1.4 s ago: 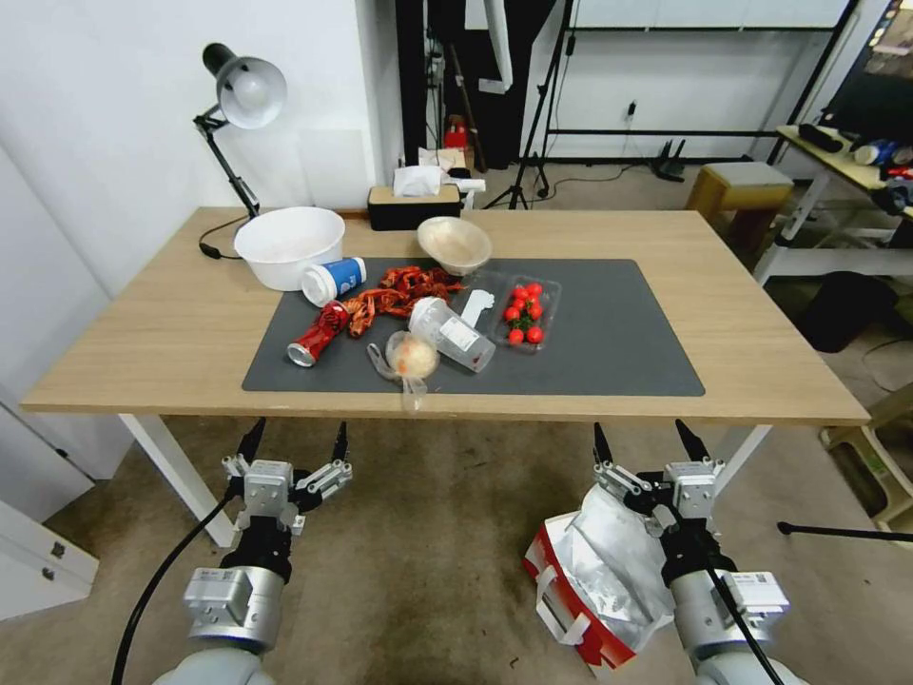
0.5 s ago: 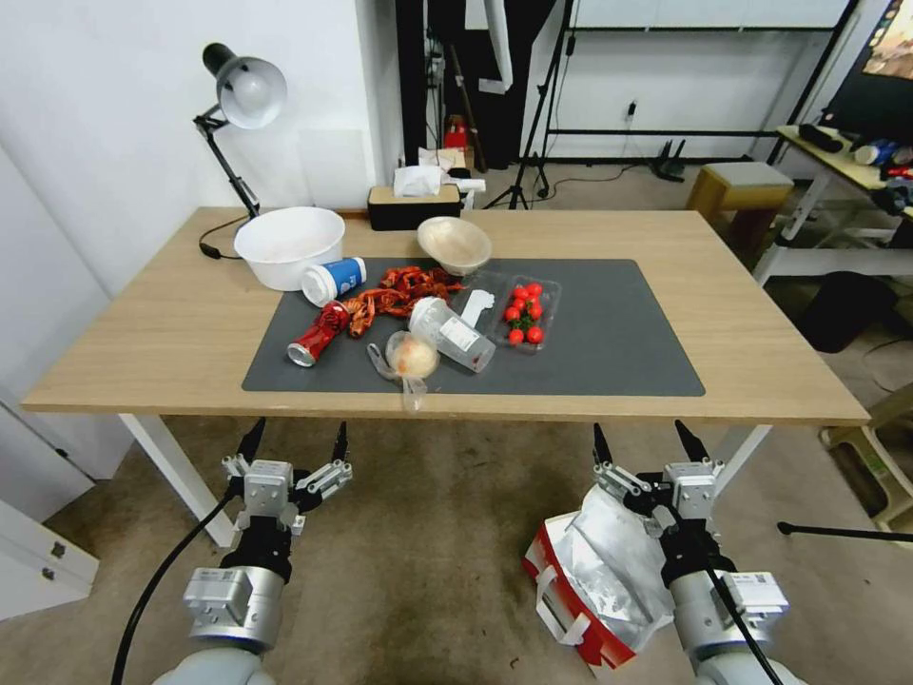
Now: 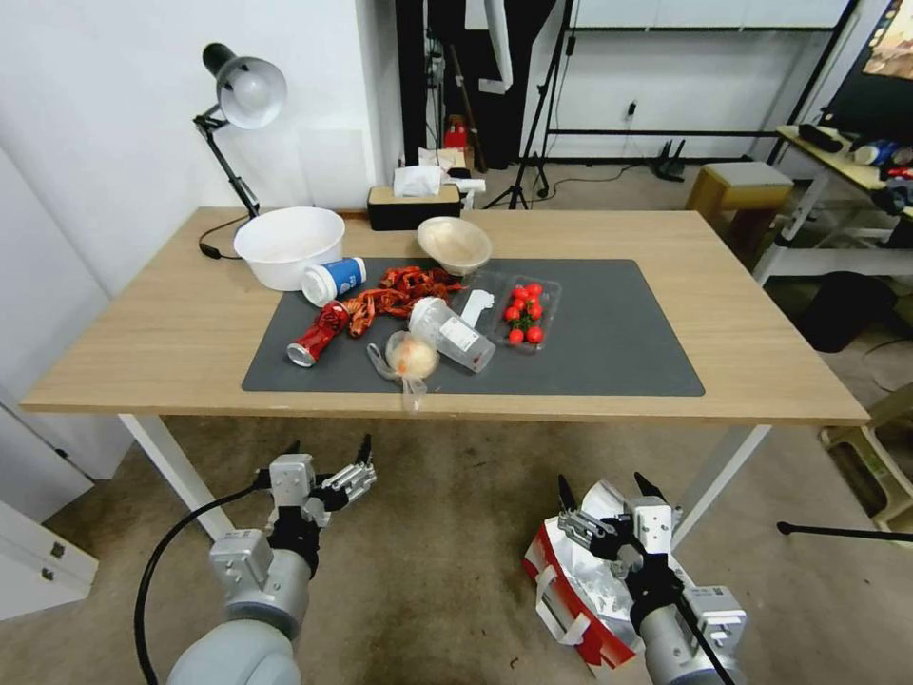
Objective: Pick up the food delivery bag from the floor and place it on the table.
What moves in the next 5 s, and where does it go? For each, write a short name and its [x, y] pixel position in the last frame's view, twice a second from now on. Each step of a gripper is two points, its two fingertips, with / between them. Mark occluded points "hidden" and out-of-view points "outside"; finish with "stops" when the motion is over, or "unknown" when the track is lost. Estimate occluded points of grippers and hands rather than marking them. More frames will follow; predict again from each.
red and white food delivery bag: [605, 578] [607, 577] [608, 576] [611, 574] [615, 570] [618, 566] [621, 563] [624, 561] [627, 558] [629, 555] [632, 552]
robot's right gripper: [636, 474]/[562, 477] [645, 464]/[569, 466] [648, 463]/[571, 466] [647, 461]/[570, 464] [651, 453]/[573, 457] [648, 454]/[571, 458] stops

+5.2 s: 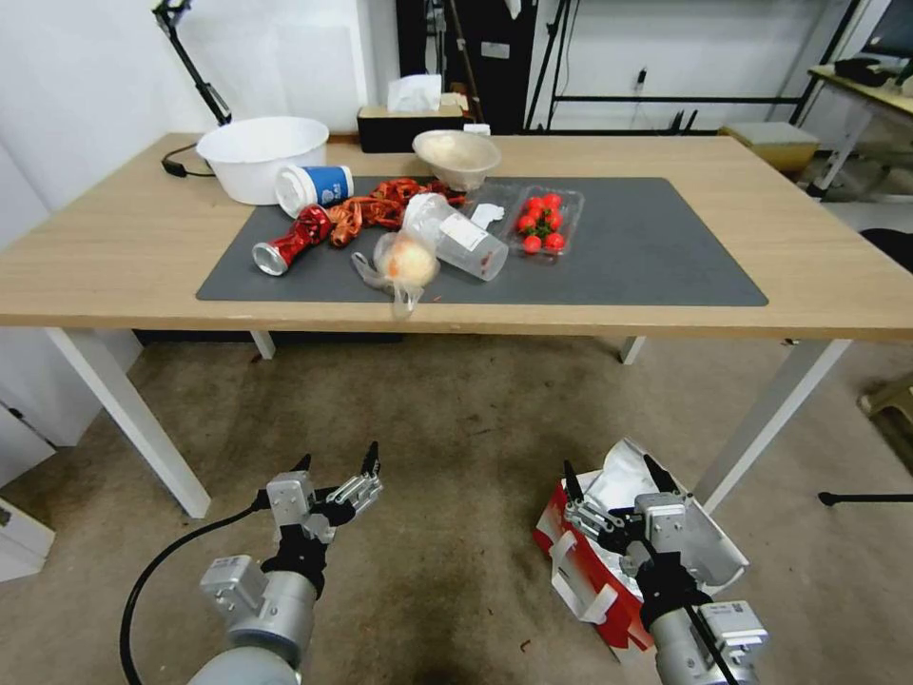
red and white food delivery bag: [633, 551] [638, 548] [643, 545] [647, 541] [653, 537] [657, 533] [661, 528] [664, 524] [667, 521] stops
robot's right gripper: [645, 457]/[568, 463] [644, 456]/[567, 461] [642, 458]/[566, 463] [640, 460]/[565, 466] [641, 462]/[566, 468] [642, 462]/[567, 468] [640, 462]/[565, 469] [640, 461]/[564, 468] [639, 462]/[563, 469] [639, 462]/[563, 469] [636, 439]/[563, 453]

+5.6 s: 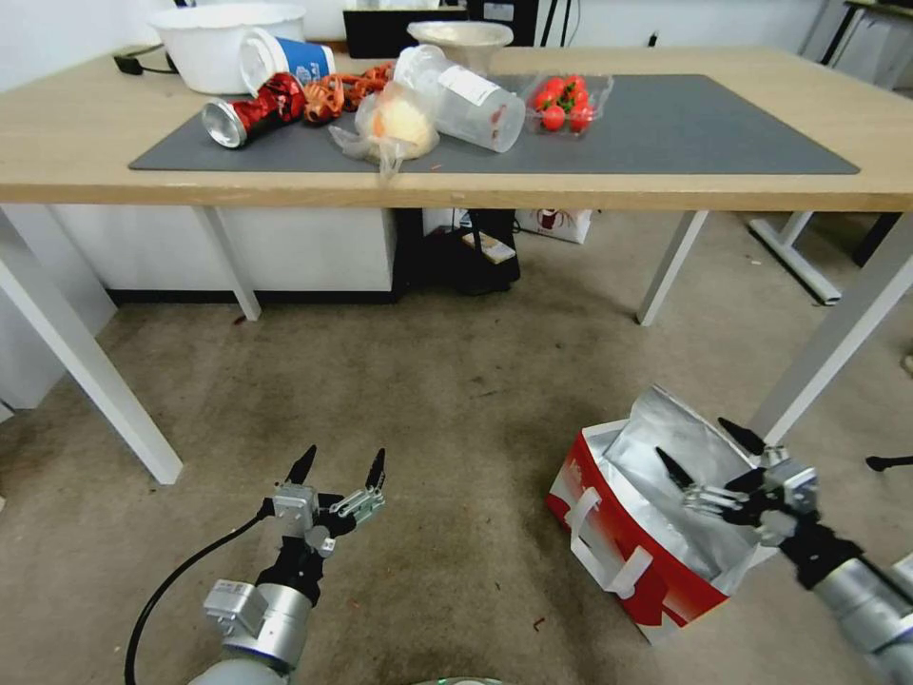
red and white food delivery bag: [671, 517] [671, 517] [671, 517] [671, 517] [671, 516] [669, 516] [663, 521] [659, 538] [668, 578] [676, 596] [674, 596]
robot's left gripper: [319, 447]/[384, 450] [318, 446]/[384, 448] [317, 445]/[382, 446] [313, 452]/[377, 450] [311, 451]/[375, 449] [307, 452]/[371, 449] [302, 450]/[366, 446] [292, 443]/[357, 437] [289, 437]/[354, 431] [287, 432]/[353, 426] [283, 433]/[349, 425]
robot's right gripper: [723, 421]/[663, 450] [770, 423]/[716, 455] [774, 418]/[724, 451] [758, 445]/[713, 475] [745, 463]/[708, 489] [735, 477]/[721, 486] [720, 469]/[720, 469] [687, 454]/[687, 454] [683, 472]/[683, 472] [684, 489]/[684, 489] [683, 491]/[683, 491]

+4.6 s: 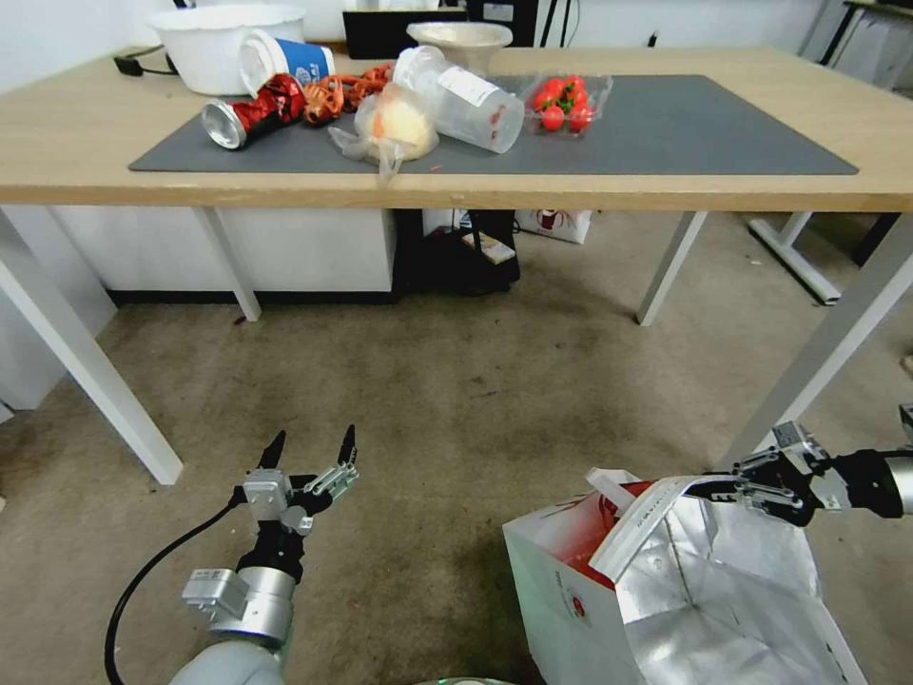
robot's right gripper: [684, 490]/[684, 490] [681, 491]/[681, 491] [680, 495]/[680, 495] [681, 500]/[681, 500] [688, 506]/[688, 507] [691, 513]/[692, 513] [691, 508]/[691, 509] [685, 502]/[685, 502] stops

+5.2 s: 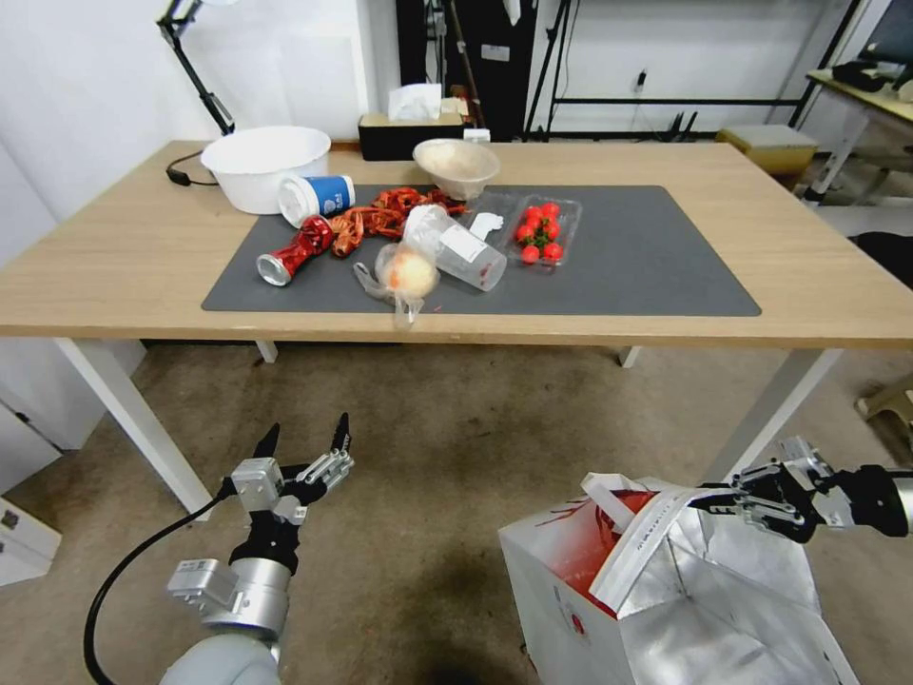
robot's right gripper: [682, 500]/[682, 500] [681, 506]/[681, 506] [683, 509]/[683, 510] [684, 510]/[684, 510] [684, 509]/[684, 509] [683, 509]/[683, 509] [683, 510]/[683, 510] [682, 509]/[682, 509] [682, 510]/[682, 510] [700, 504]/[700, 504] [730, 470]/[731, 470]

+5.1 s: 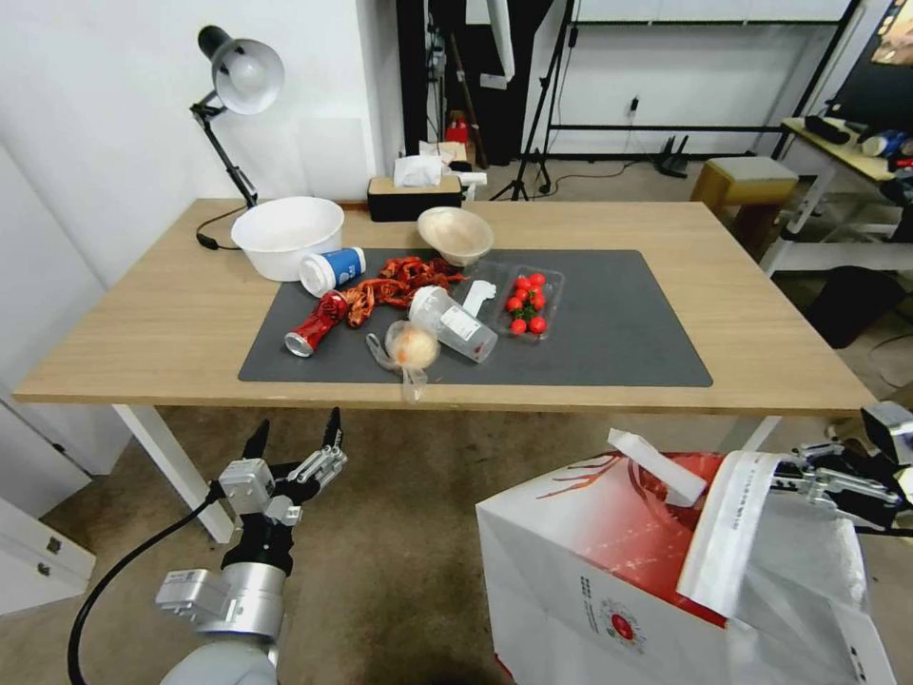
red and white food delivery bag: [680, 585] [678, 542] [663, 403] [688, 292] [710, 273] [697, 240] [700, 225] stops
robot's right gripper: [734, 465]/[735, 465] [788, 389]/[789, 389] [822, 238]/[822, 238] [823, 163]/[823, 163] [827, 187]/[827, 187] [811, 209]/[811, 209] [800, 229]/[800, 229] stops

